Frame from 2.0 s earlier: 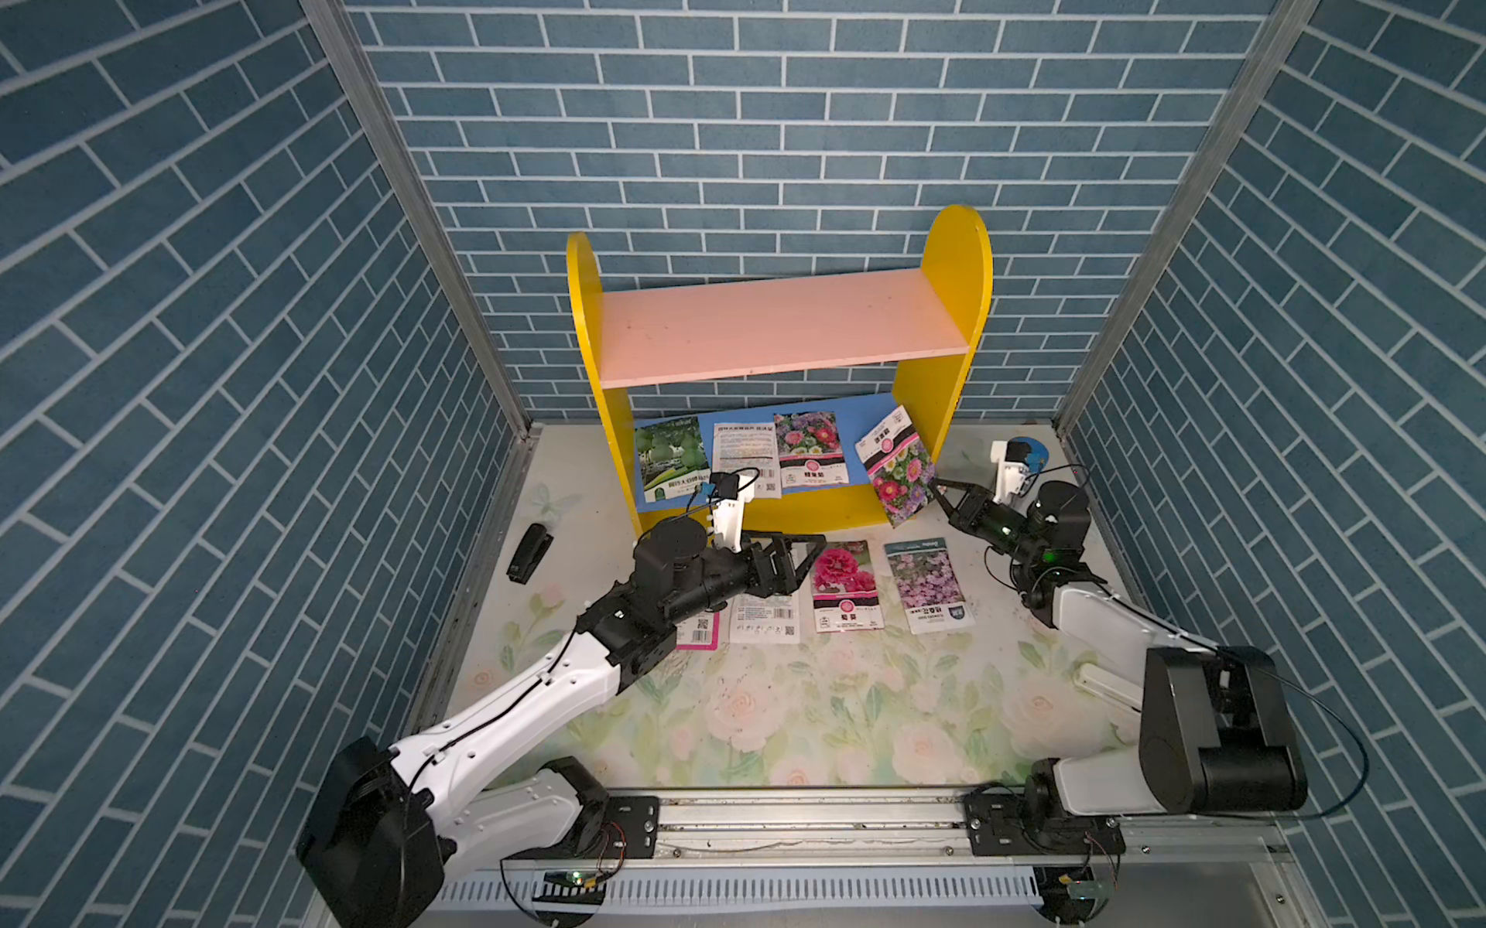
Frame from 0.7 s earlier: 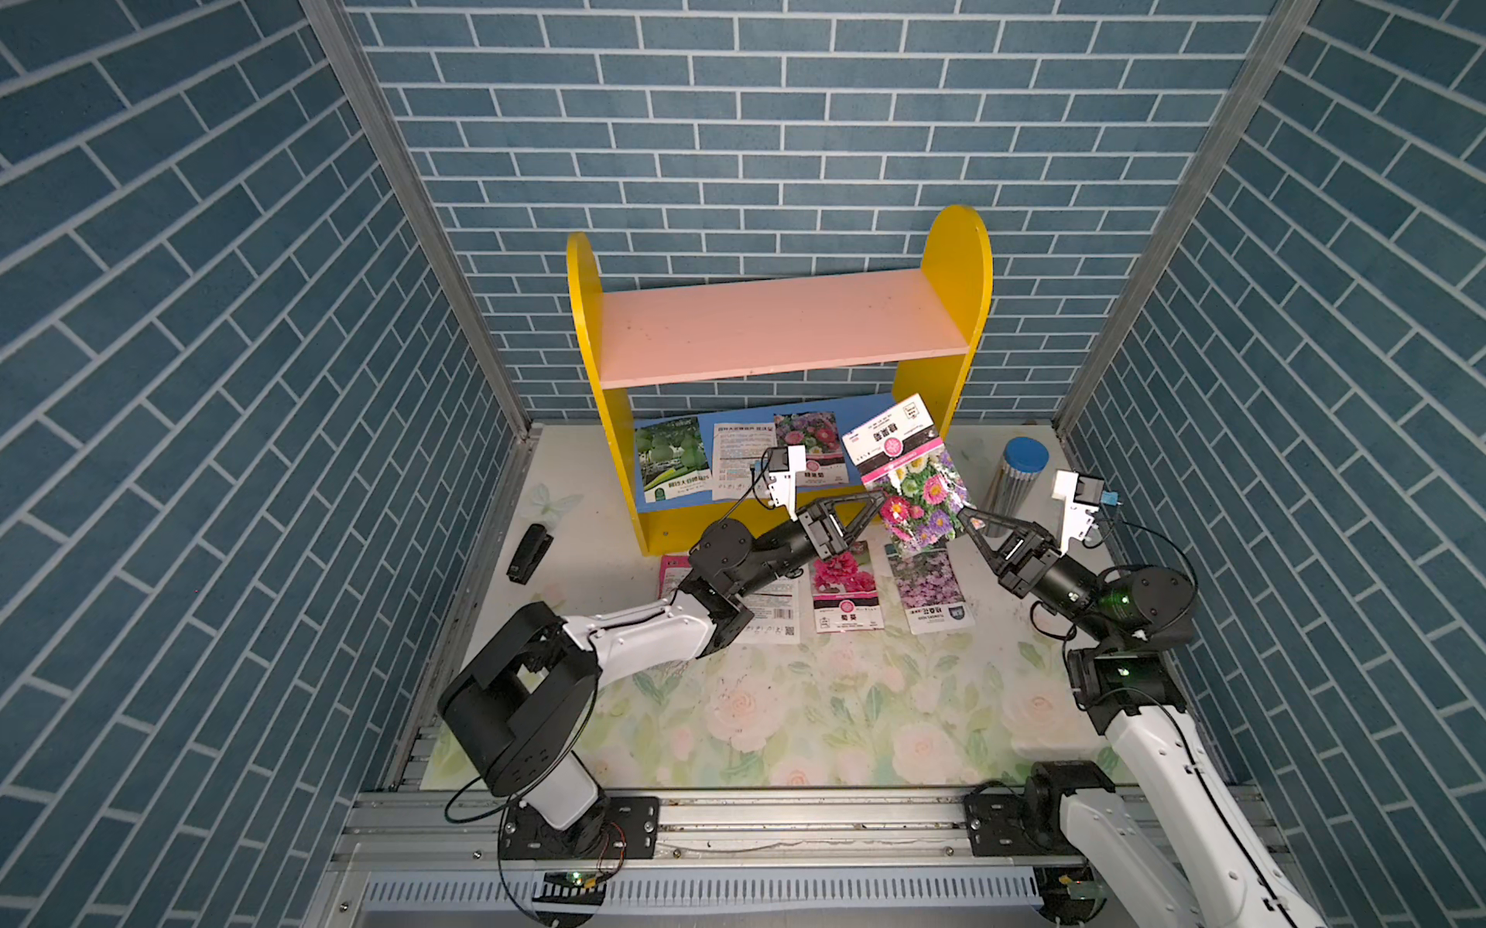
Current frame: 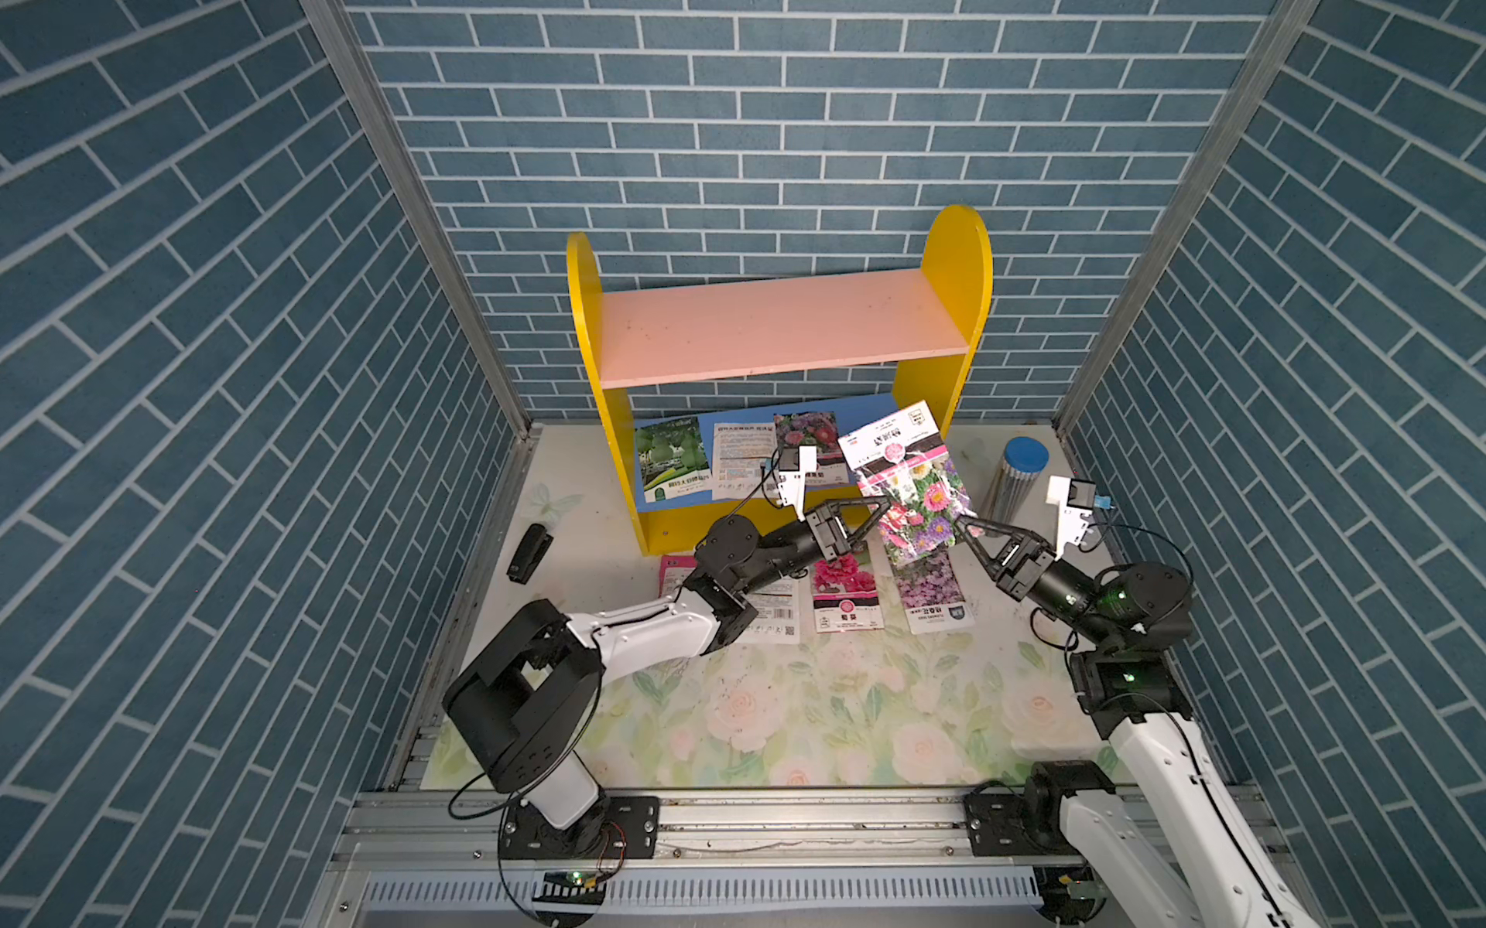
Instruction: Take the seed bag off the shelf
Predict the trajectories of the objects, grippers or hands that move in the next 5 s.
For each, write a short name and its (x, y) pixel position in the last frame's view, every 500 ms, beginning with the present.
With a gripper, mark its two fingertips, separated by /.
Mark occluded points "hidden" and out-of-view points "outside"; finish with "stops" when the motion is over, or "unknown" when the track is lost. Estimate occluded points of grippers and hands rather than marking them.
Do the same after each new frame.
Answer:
flower seed bag with white header: (908, 480) (916, 523) (926, 597) (940, 661) (955, 675) (961, 689) (965, 701) stops
robot's left gripper: (888, 502)/(888, 502) (898, 530)/(900, 530) (891, 617)/(893, 617) (922, 667)/(924, 666) (950, 687)/(952, 686) (951, 695)/(955, 694) (933, 704)/(955, 700) (899, 682)/(953, 680) (845, 620)/(907, 631) (773, 546)/(837, 564) (701, 525)/(769, 544)
robot's right gripper: (958, 520)/(959, 519) (958, 532)/(994, 528) (962, 583)/(1008, 577) (971, 615)/(1023, 614) (974, 624)/(1028, 625) (976, 624)/(1031, 625) (978, 624)/(1034, 625) (973, 615)/(1024, 611) (958, 577)/(1004, 566) (886, 551)/(930, 536) (826, 483)/(875, 469)

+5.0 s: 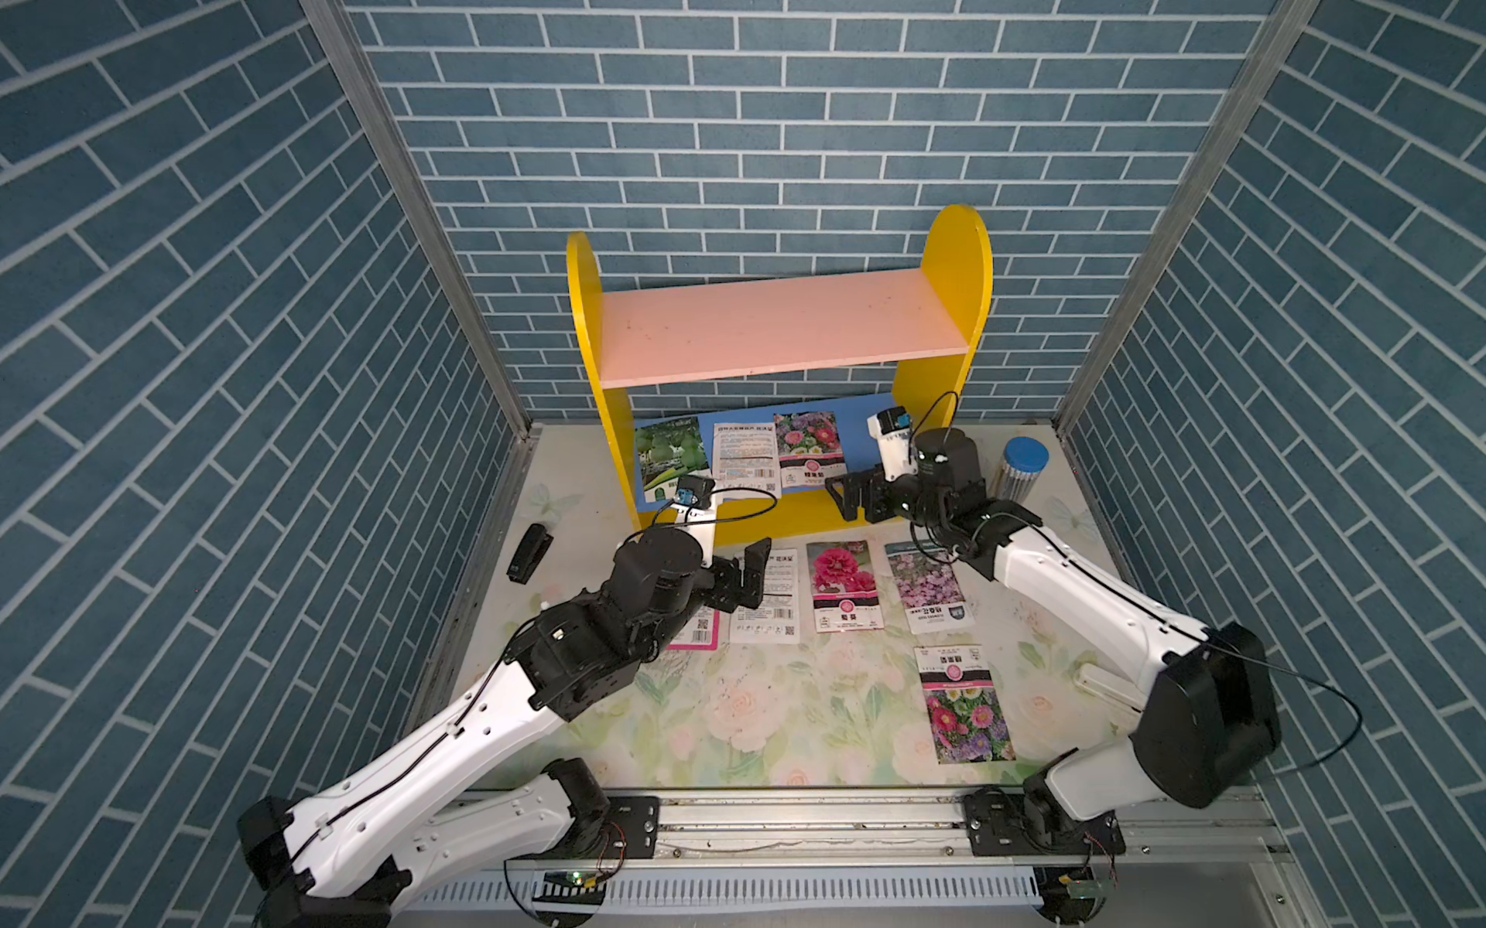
flower seed bag with white footer: (810, 448) (810, 448) (813, 450) (825, 458) (829, 459) (829, 459) (829, 459) (829, 459) (835, 461) (845, 465) (855, 468)
robot's left gripper: (701, 525)/(769, 544) (705, 533)/(771, 554) (705, 537)/(771, 557) (706, 537)/(772, 557) (706, 537)/(772, 557) (717, 538)/(781, 562) (718, 538)/(782, 563) (716, 540)/(779, 565) (716, 541)/(779, 564) (736, 550)/(796, 569) (772, 562)/(818, 573)
robot's right gripper: (826, 483)/(875, 469) (783, 459)/(834, 442) (785, 467)/(835, 450) (799, 484)/(849, 466) (802, 465)/(856, 450) (853, 479)/(897, 480) (845, 491)/(879, 496) (840, 491)/(862, 497) (849, 486)/(855, 488) (857, 490)/(858, 490) (884, 509)/(885, 509)

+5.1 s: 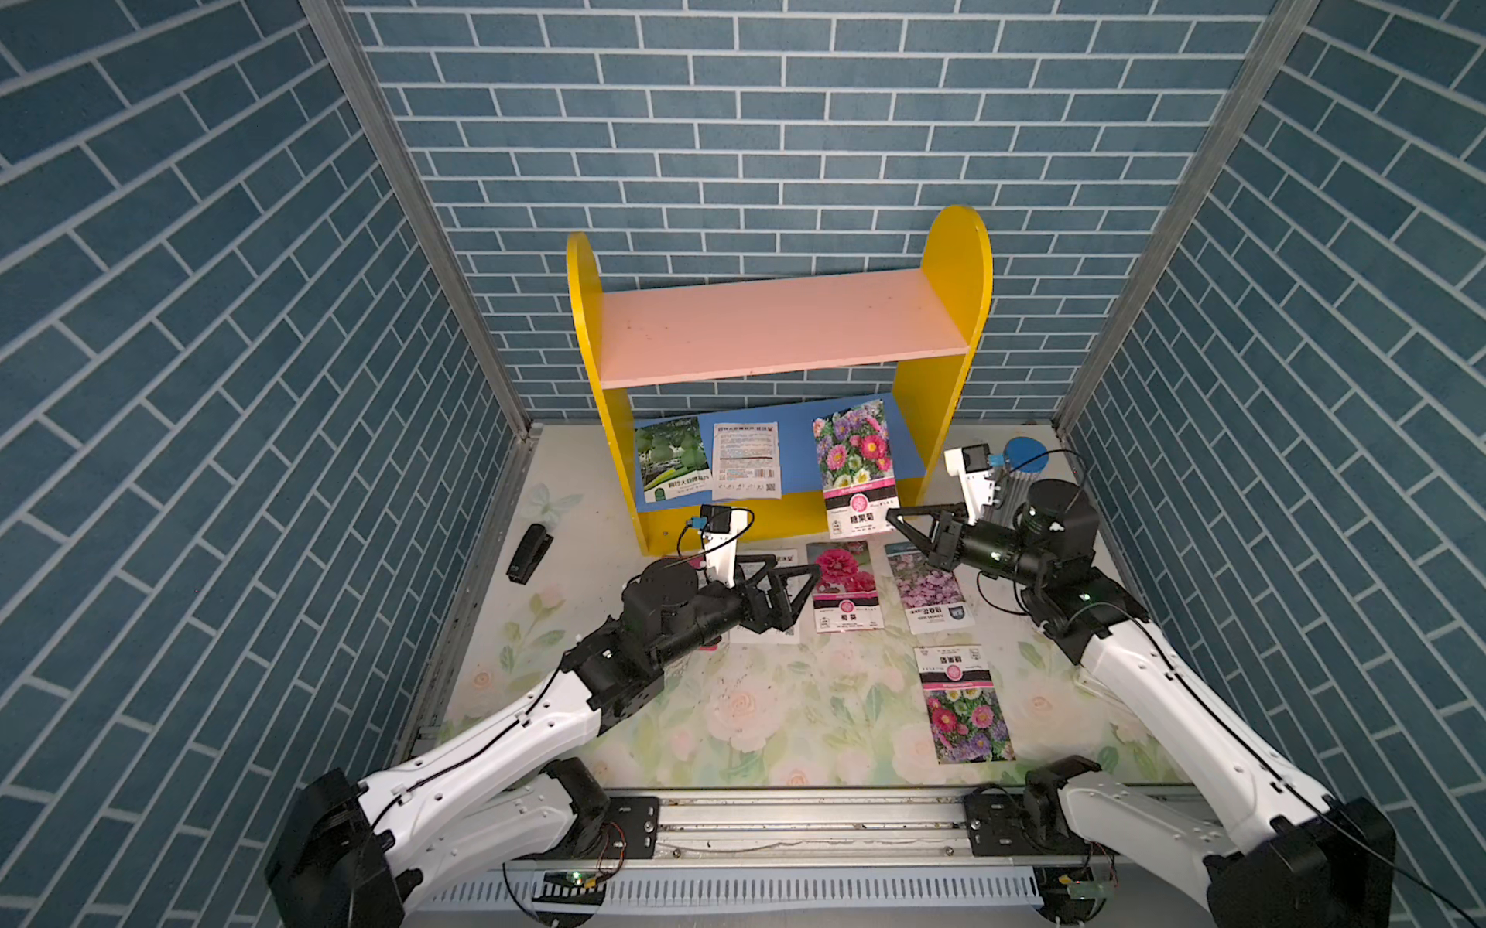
flower seed bag with white footer: (857, 469) (849, 513) (846, 528) (845, 536) (855, 590) (865, 645) (873, 688) (879, 705) stops
robot's left gripper: (776, 559)/(819, 570) (786, 538)/(817, 552) (807, 543)/(823, 551) (823, 547)/(824, 548) (838, 554)/(840, 555) (867, 641)/(869, 641) (857, 695)/(860, 695) (860, 705)/(863, 704) (847, 706)/(860, 705) (814, 684)/(872, 686) (797, 608)/(858, 619)
robot's right gripper: (889, 514)/(890, 513) (896, 564)/(896, 563) (895, 584)/(895, 583) (895, 584)/(895, 582) (903, 586)/(930, 567) (915, 633)/(957, 620) (926, 650)/(969, 636) (930, 652)/(975, 637) (932, 651)/(977, 636) (926, 643)/(972, 630) (903, 588)/(945, 573)

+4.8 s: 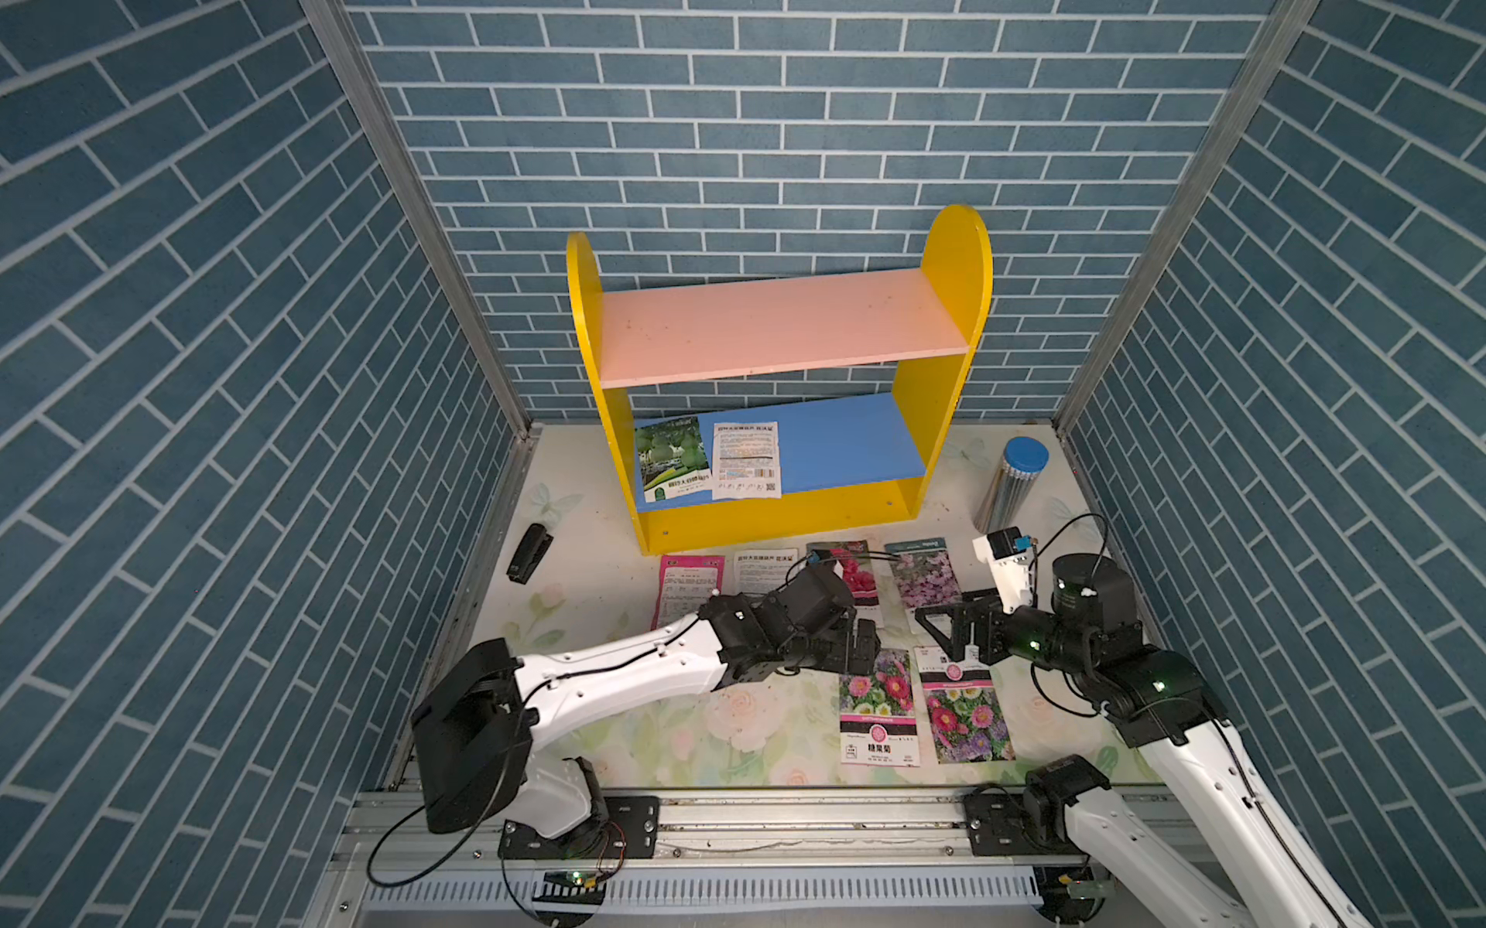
robot's left gripper: (816, 639)/(877, 647) (756, 561)/(818, 573) (699, 516)/(762, 519) (718, 480)/(778, 483) (718, 478)/(775, 479) (723, 470)/(779, 472) (733, 473)/(787, 471) (762, 482)/(817, 479) (765, 471)/(822, 468) (731, 501)/(783, 486) (745, 514)/(782, 491)
robot's right gripper: (916, 614)/(961, 599) (876, 551)/(917, 535) (842, 521)/(882, 500) (860, 518)/(905, 496) (875, 538)/(922, 516) (880, 541)/(928, 521) (885, 544)/(934, 524) (885, 545)/(934, 525) (886, 544)/(935, 524) stops

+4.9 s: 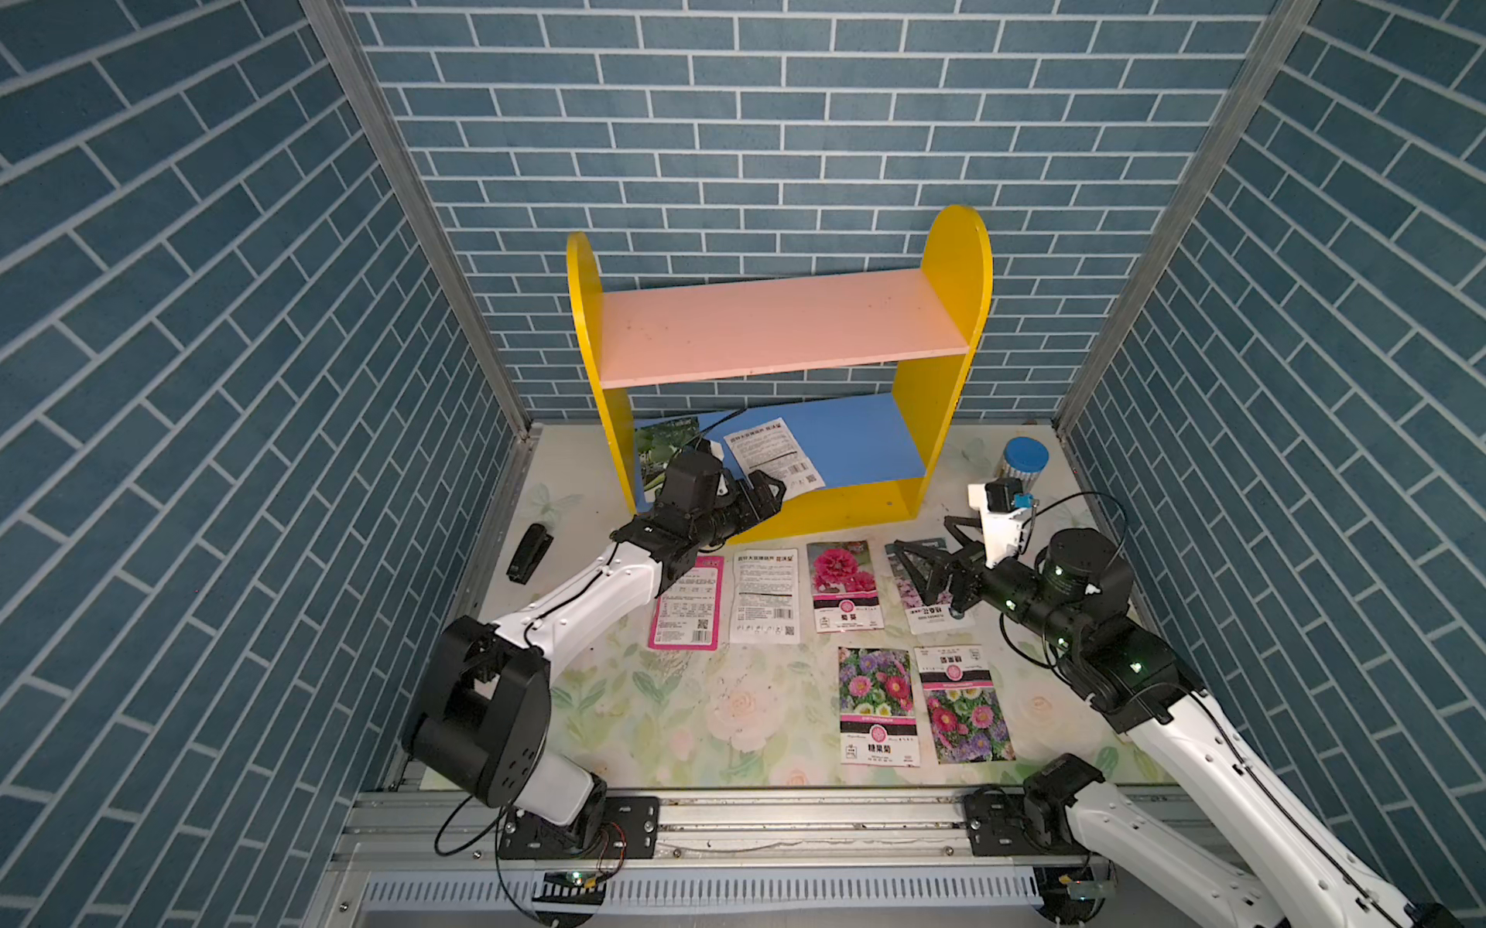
white seed bag with printed text: (773, 459) (773, 459) (773, 459) (779, 458) (805, 468) (838, 485) (871, 501) (890, 513) (906, 525) (912, 530) (915, 534)
robot's left gripper: (743, 509)/(783, 486) (754, 511)/(785, 488) (763, 502)/(785, 484) (772, 495)/(780, 488) (778, 495)/(780, 494) (819, 528)/(821, 528) (839, 551)/(841, 552) (846, 554)/(848, 556) (863, 578)/(865, 580) stops
robot's right gripper: (895, 546)/(943, 522) (899, 546)/(948, 523) (903, 546)/(953, 523) (905, 545)/(955, 522) (893, 563)/(937, 542) (899, 554)/(917, 536) (928, 562)/(935, 544) (938, 564)/(936, 540) (941, 547)/(937, 524) (941, 534)/(939, 521) (939, 533)/(937, 528)

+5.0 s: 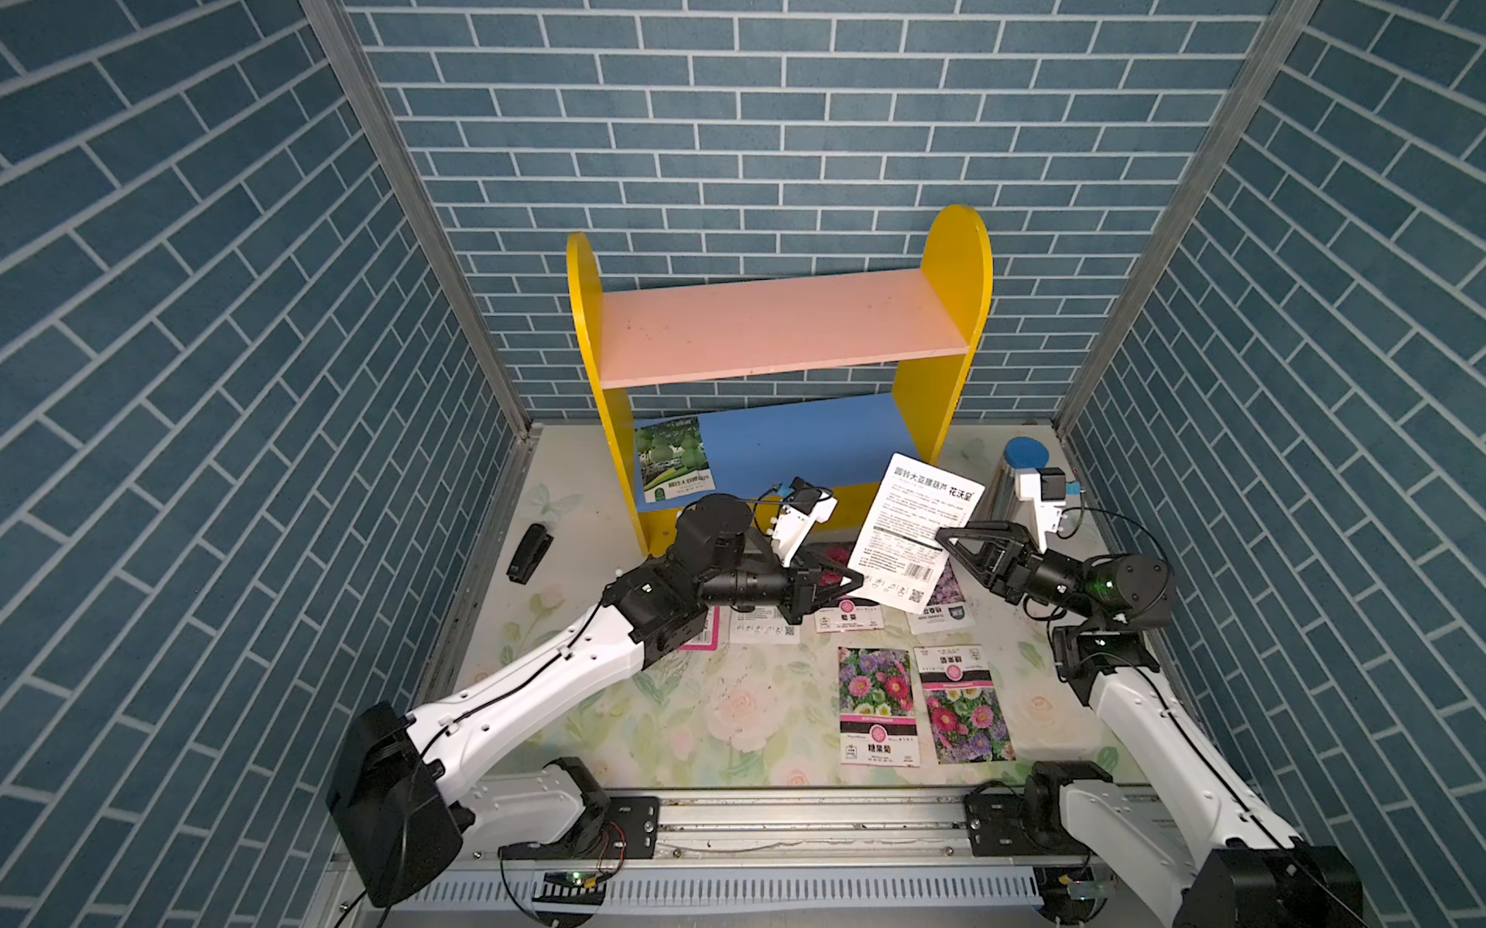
white seed bag with printed text: (915, 534) (917, 534) (917, 543) (895, 580) (871, 619) (834, 660) (801, 686) (780, 694) (776, 705) stops
robot's left gripper: (861, 580)/(862, 581) (861, 575)/(863, 577) (833, 541)/(871, 563) (761, 517)/(815, 536) (740, 524)/(797, 543) (729, 536)/(785, 558) (744, 575)/(790, 612) (746, 586)/(788, 626) (745, 592)/(787, 632) (743, 592)/(786, 631) (729, 568)/(780, 600)
robot's right gripper: (939, 533)/(937, 528) (933, 541)/(932, 540) (934, 548)/(934, 547) (931, 570)/(931, 569) (888, 625)/(889, 624) (844, 663)/(845, 662) (815, 689)/(817, 688) (788, 689)/(790, 688) (790, 703)/(792, 703) (784, 703)/(797, 700) (794, 688)/(819, 679)

